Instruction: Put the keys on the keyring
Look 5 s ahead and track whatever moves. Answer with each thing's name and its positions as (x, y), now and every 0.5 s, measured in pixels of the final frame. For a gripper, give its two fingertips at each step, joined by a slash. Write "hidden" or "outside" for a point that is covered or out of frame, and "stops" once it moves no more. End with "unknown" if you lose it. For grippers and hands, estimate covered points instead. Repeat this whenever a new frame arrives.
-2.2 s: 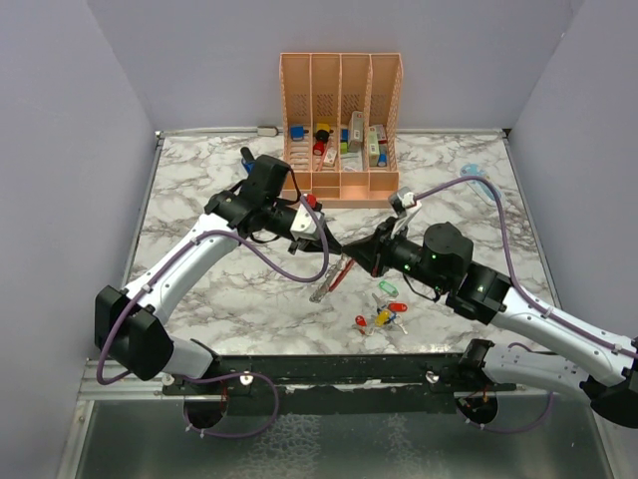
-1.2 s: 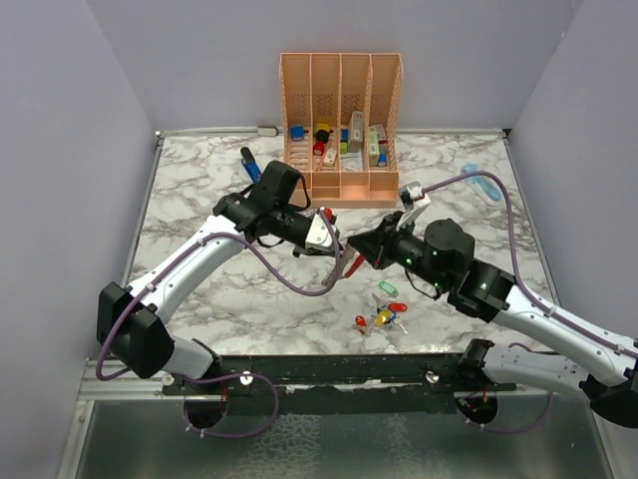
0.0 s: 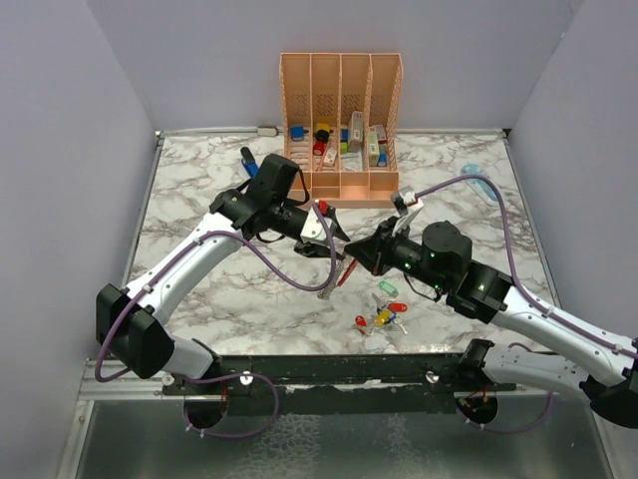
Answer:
metal keyring plate with red handle: (337, 274) (340, 272) (339, 269) (339, 266) (340, 264) (342, 261) (341, 259) (340, 258) (340, 258) (343, 255) (345, 254)
robot's left gripper: (351, 243)/(345, 258) (349, 248)/(347, 256) (349, 249)/(347, 253) (351, 244)/(349, 249) (349, 242)/(346, 249) (351, 238)/(343, 255) (354, 227)/(342, 257) (356, 234)/(347, 259) (359, 236)/(355, 251) stops
robot's right gripper: (345, 246)/(347, 246) (347, 245)/(348, 244) (349, 243)/(350, 242) (353, 237)/(354, 237) (350, 233)/(351, 233) (351, 230)/(353, 230) (354, 228)/(355, 228) (354, 226)/(356, 226) (356, 227)/(357, 227) stops

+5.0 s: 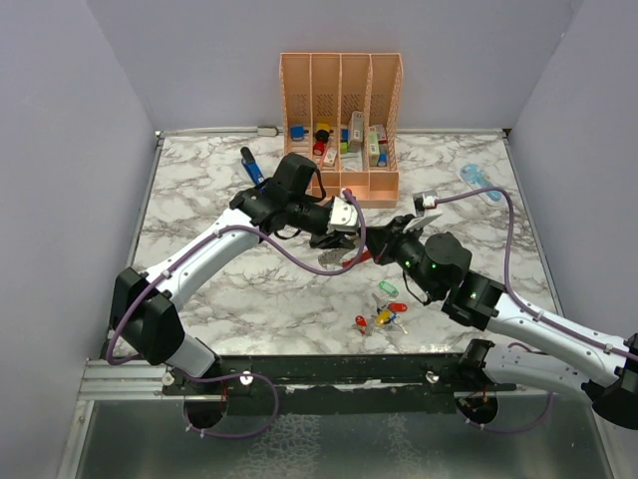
robot's left gripper: (357, 238)/(355, 247) (358, 234)/(356, 245) (355, 215)/(352, 253) (364, 215)/(358, 249) (363, 225)/(359, 248) (362, 234)/(358, 252) (364, 237)/(361, 249) (364, 242)/(362, 249) (363, 237)/(362, 247) (365, 227)/(362, 249) (367, 231)/(364, 252)

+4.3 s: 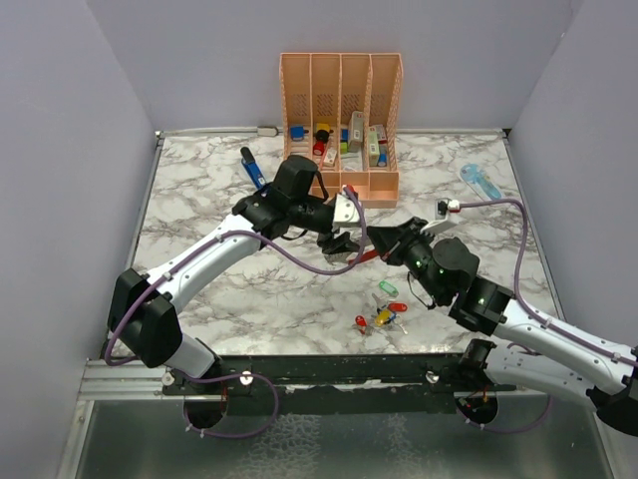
robot's left gripper: (365, 226)/(363, 249) (366, 232)/(363, 253) (367, 235)/(365, 248) (365, 240)/(363, 253) (367, 233)/(364, 255) (367, 238)/(364, 256) (367, 244)/(366, 247) (367, 244)/(366, 247) (365, 247)/(365, 250) stops
robot's right gripper: (368, 226)/(370, 227) (366, 227)/(367, 227) (361, 228)/(362, 228) (363, 228)/(364, 229) (364, 233)/(365, 233) (364, 230)/(365, 231) (364, 228)/(364, 229) (366, 230)/(366, 230) (365, 236)/(366, 235) (356, 239)/(358, 238) (359, 235)/(360, 234)

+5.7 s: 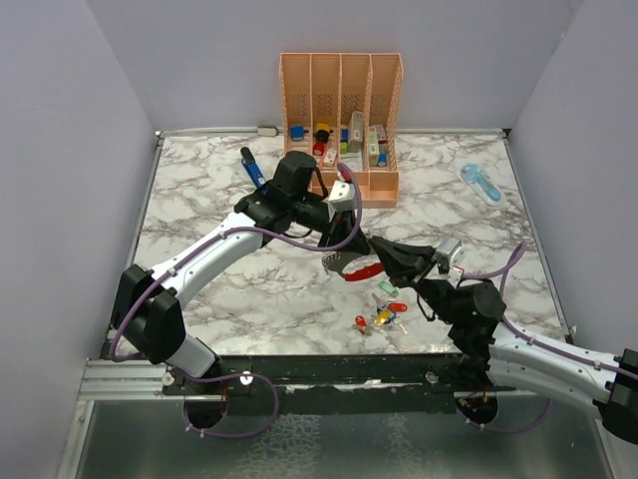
metal keyring plate with red handle: (354, 261) (352, 260) (351, 255) (351, 244) (344, 237) (328, 254) (319, 261) (318, 265) (319, 269) stops
robot's left gripper: (371, 248)/(370, 251) (370, 247)/(370, 249) (369, 242)/(368, 245) (364, 232)/(364, 235) (358, 228)/(358, 230) (342, 256)/(341, 259) (333, 258)/(332, 260) (326, 273)/(324, 274) (332, 275)/(330, 276) stops
robot's right gripper: (372, 236)/(373, 235) (370, 233)/(371, 232) (366, 232)/(367, 230) (375, 236)/(377, 234) (360, 221)/(363, 219) (383, 240)/(393, 231) (363, 275)/(377, 260) (351, 275)/(359, 260) (354, 264)/(359, 253) (346, 277)/(350, 263) (341, 276)/(345, 263)

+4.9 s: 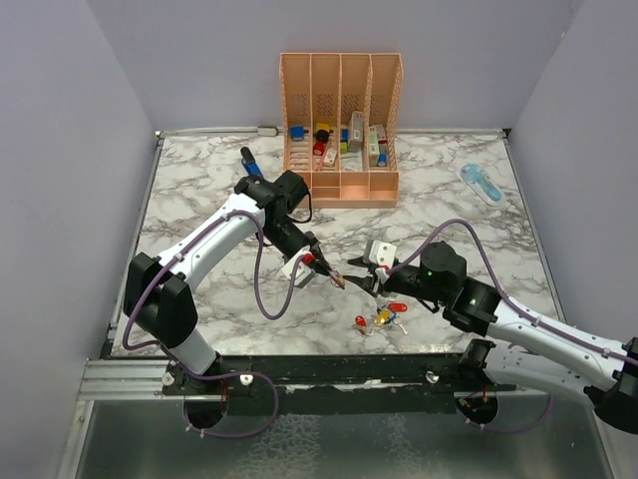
metal keyring plate with red handle: (322, 270) (322, 271) (324, 273) (327, 282) (329, 284) (333, 262) (343, 245) (331, 235) (340, 241) stops
key with yellow tag: (340, 282) (339, 283) (338, 283) (337, 283) hidden hidden (346, 242) (338, 235) (339, 245) (341, 245) hidden
robot's left gripper: (332, 273)/(330, 275) (332, 274)/(331, 276) (332, 276)/(330, 278) (333, 276)/(331, 278) (341, 239)/(314, 269) (315, 176)/(302, 214) (304, 167)/(309, 208) (324, 206)/(329, 242) (326, 211)/(331, 233) (333, 222)/(335, 241) (335, 228)/(336, 243)
robot's right gripper: (343, 275)/(347, 262) (338, 276)/(341, 264) (332, 276)/(335, 265) (332, 274)/(332, 272) (338, 276)/(339, 274) (334, 242)/(335, 241) (348, 227)/(350, 227) (341, 218)/(343, 219) (341, 226)/(342, 228) stops

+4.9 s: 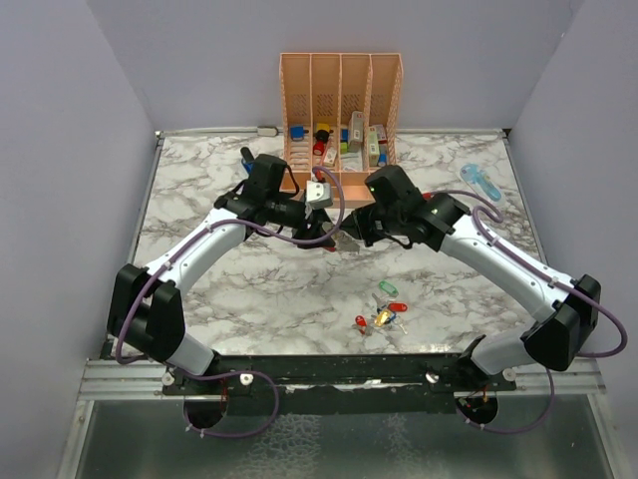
metal keyring plate with red handle: (340, 239) (340, 242) (336, 243) (330, 239) (324, 237) (311, 236) (308, 235) (306, 228) (312, 239) (302, 244) (278, 243)
key with yellow tag: hidden hidden (332, 240) (330, 237) hidden (315, 244) (314, 249) (315, 248) (320, 258) (319, 262) (297, 257)
robot's left gripper: (335, 229)/(336, 244) (325, 224)/(326, 241) (323, 222)/(319, 247) (321, 234)/(318, 246) (318, 238)/(318, 240) (314, 234)/(313, 236) (308, 236)/(307, 238) (293, 194)/(292, 196) (307, 230)/(306, 231) (297, 244)/(297, 246) (265, 233)/(264, 248)
robot's right gripper: (341, 225)/(342, 226) (344, 228)/(344, 229) (338, 226)/(339, 228) (333, 234)/(333, 236) (326, 237)/(326, 239) (325, 238)/(325, 240) (319, 241)/(320, 249) (349, 218)/(350, 249) (361, 219)/(383, 243) (368, 231)/(397, 249) (367, 237)/(400, 250)

